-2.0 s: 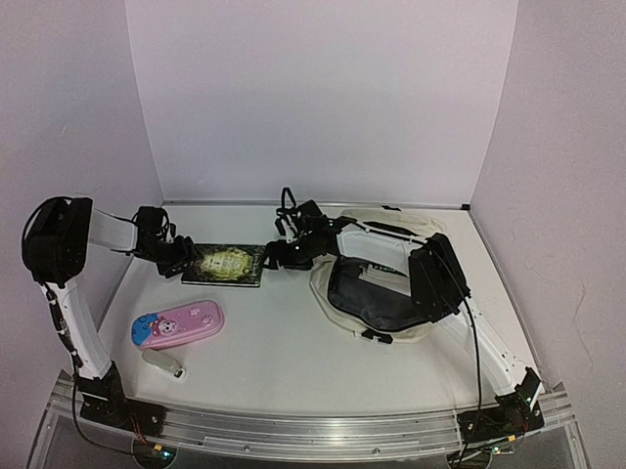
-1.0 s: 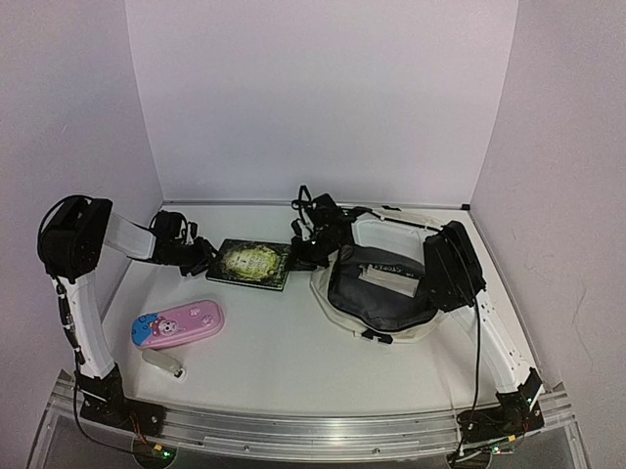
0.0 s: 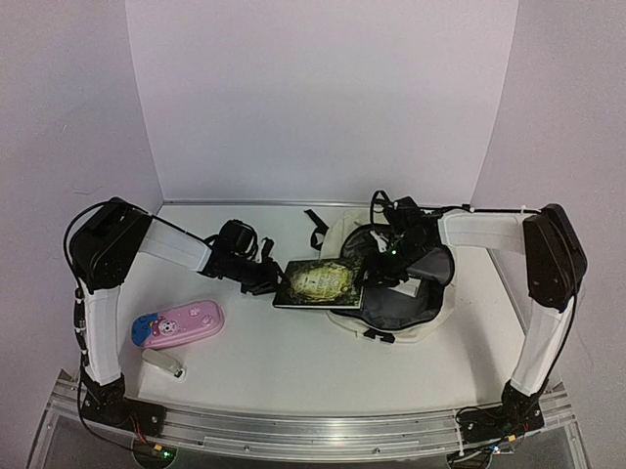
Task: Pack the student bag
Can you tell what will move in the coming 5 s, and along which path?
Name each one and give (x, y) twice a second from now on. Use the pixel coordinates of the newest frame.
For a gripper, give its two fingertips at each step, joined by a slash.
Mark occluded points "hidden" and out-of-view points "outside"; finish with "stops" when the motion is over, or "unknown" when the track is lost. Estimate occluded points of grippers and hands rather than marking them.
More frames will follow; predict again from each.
green Alice in Wonderland book: (319, 283) (328, 283) (324, 267) (322, 291) (315, 306) (303, 307) (277, 267) (239, 195) (227, 170) (247, 183) (289, 218)
left gripper: (289, 281)/(278, 290) (296, 281)/(287, 291) (288, 265)/(285, 277) (272, 256)/(271, 261) (287, 284)/(284, 289) (290, 293)/(287, 298) (263, 256)/(261, 261) (221, 193)/(221, 198) (208, 174)/(209, 179) (217, 182)/(219, 187) (218, 197)/(221, 201)
right gripper: (356, 278)/(361, 284) (353, 281)/(362, 286) (350, 271)/(357, 275) (361, 284)/(366, 288) (356, 294)/(362, 297) (352, 276)/(358, 279) (346, 209)/(352, 217) (318, 183)/(331, 201) (269, 197)/(280, 217) (279, 191)/(290, 202) (321, 221)/(331, 229)

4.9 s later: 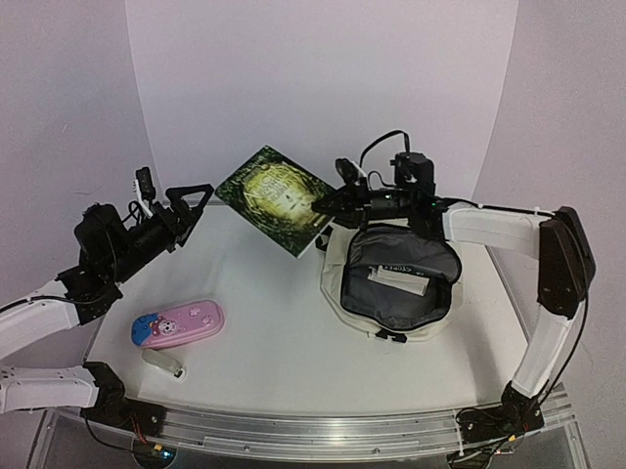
green Alice in Wonderland book: (280, 200) (325, 289) (332, 288) (323, 282) (320, 280) (301, 269) (295, 263) (286, 263) (280, 268) (285, 277) (291, 284)
cream backpack with grey lining: (392, 275) (392, 275) (392, 275) (392, 275) (392, 275) (392, 275) (392, 275) (367, 279) (342, 284) stops
thick green Storey paperback: (401, 269) (401, 269) (401, 269) (401, 269) (401, 269) (401, 269) (401, 269) (377, 274) (354, 279) stops
left gripper: (209, 187)/(212, 191) (254, 238)/(254, 243) (263, 269)/(254, 279) (272, 275)/(268, 281) (279, 280)/(276, 285) (271, 273)/(269, 278) (268, 268)/(266, 273) (260, 268)/(258, 273) (255, 272)/(253, 277) (262, 281)/(259, 286) (268, 288)/(265, 293)
right gripper: (312, 205)/(322, 214) (359, 284)/(366, 287) (371, 283)/(377, 286) (366, 278)/(372, 281) (362, 269)/(368, 273) (383, 243)/(389, 246) (403, 257)/(409, 260) (375, 263)/(381, 266) (342, 260)/(348, 263) (343, 257)/(349, 259) (344, 254)/(350, 256)

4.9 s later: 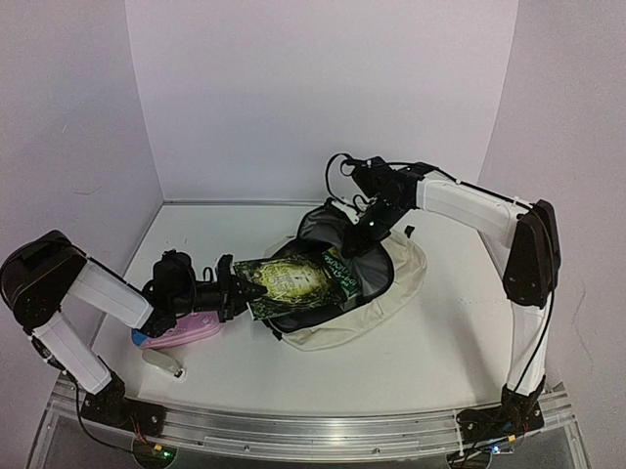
green Alice in Wonderland book: (291, 284) (294, 280) (298, 277) (309, 282) (322, 278) (333, 264) (329, 269) (344, 264) (355, 262) stops
left gripper: (267, 288)/(264, 293) (270, 285)/(268, 290) (274, 281)/(271, 286) (288, 290)/(285, 295) (308, 285)/(305, 290) (323, 268)/(320, 272) (304, 277)/(300, 289) (321, 270)/(316, 279) (317, 255)/(312, 266) (240, 300)/(209, 322) (194, 317)/(158, 345)
right gripper: (344, 254)/(350, 256) (345, 253)/(351, 255) (345, 252)/(351, 254) (345, 254)/(351, 256) (345, 254)/(351, 256) (345, 254)/(351, 256) (345, 259)/(350, 261) (347, 262)/(353, 264) (347, 267)/(353, 269) (343, 266)/(349, 268) (339, 264)/(346, 267)

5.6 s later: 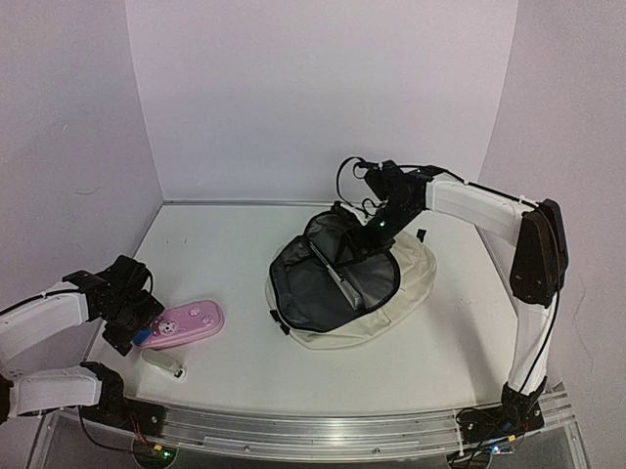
pink and blue pencil case: (178, 324) (202, 312) (217, 304) (218, 304) (226, 295) (225, 279) (229, 261) (250, 259) (260, 263) (265, 271) (263, 276)
left gripper: (156, 320)/(128, 352) (185, 300)/(155, 338) (190, 286)/(162, 323) (194, 290)/(166, 324) (196, 291)/(180, 310) (190, 278)/(180, 291) (191, 260)/(181, 274) (207, 257)/(194, 274) (215, 257)/(202, 277) (225, 267)/(209, 283) (227, 274)/(210, 288)
right gripper: (335, 262)/(341, 266) (318, 271)/(328, 273) (263, 295)/(276, 295) (246, 302)/(249, 320) (254, 296)/(258, 315) (257, 305)/(267, 307) (277, 255)/(287, 261) (275, 267)/(287, 270) (282, 264)/(292, 269) (288, 270)/(298, 274) (319, 274)/(329, 277)

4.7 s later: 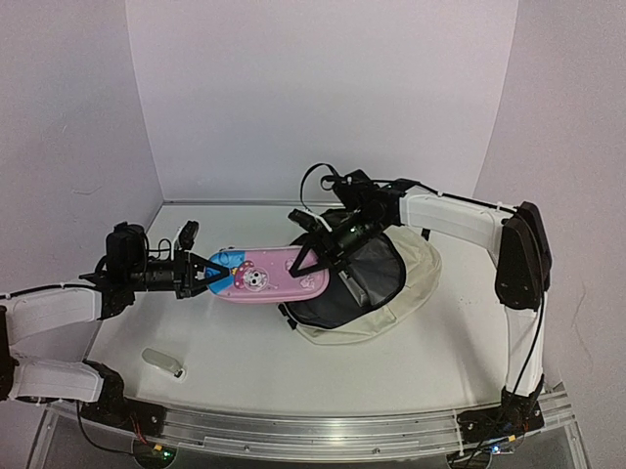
green Alice in Wonderland book: (363, 260) (363, 260) (363, 260) (361, 260) (355, 260) (350, 259) (345, 259) (342, 259) (345, 260) (348, 261) (350, 260)
pink and blue pencil case: (267, 275) (260, 278) (264, 284) (280, 292) (303, 289) (319, 289) (334, 289) (348, 289) (358, 288) (369, 287) (375, 282)
cream backpack with grey lining: (357, 278) (357, 278) (357, 278) (356, 278) (353, 279) (349, 279) (345, 279) (343, 280) (345, 280) stops
left gripper: (230, 272)/(212, 286) (225, 277)/(208, 290) (230, 282)/(213, 295) (248, 288)/(231, 300) (272, 286)/(256, 297) (289, 288)/(274, 300) (307, 290)/(292, 303) (322, 291)/(309, 305) (334, 293)/(321, 306) (345, 295)/(333, 307) (352, 295)/(341, 307)
right gripper: (291, 273)/(301, 277) (342, 275)/(353, 278) (354, 282)/(363, 286) (361, 276)/(366, 278) (361, 270)/(367, 273) (356, 270)/(361, 272) (350, 270)/(356, 272) (347, 270)/(352, 272) (349, 270)/(355, 272) (351, 270)/(357, 272) (354, 263)/(360, 265)

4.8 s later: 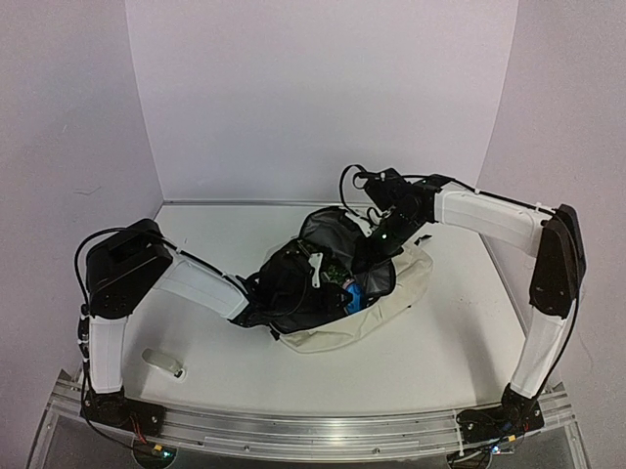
cream backpack with grey lining: (348, 281) (347, 278) (346, 278) (346, 278) (346, 278) (347, 283) (347, 284) (335, 278) (316, 272) stops
left gripper: (352, 296)/(341, 308) (334, 284)/(325, 296) (298, 269)/(291, 281) (289, 275)/(283, 286) (280, 283)/(276, 290) (268, 283)/(265, 289) (269, 292)/(266, 297) (257, 283)/(255, 287) (248, 261)/(246, 265) (280, 278)/(277, 283) (311, 295)/(307, 300)
right gripper: (353, 270)/(359, 272) (352, 252)/(362, 253) (350, 244)/(365, 244) (358, 249)/(369, 249) (360, 237)/(367, 239) (308, 272)/(314, 274) (327, 265)/(333, 268) (375, 255)/(381, 257) (378, 268)/(385, 271) (380, 268)/(392, 271) (383, 267)/(398, 271)

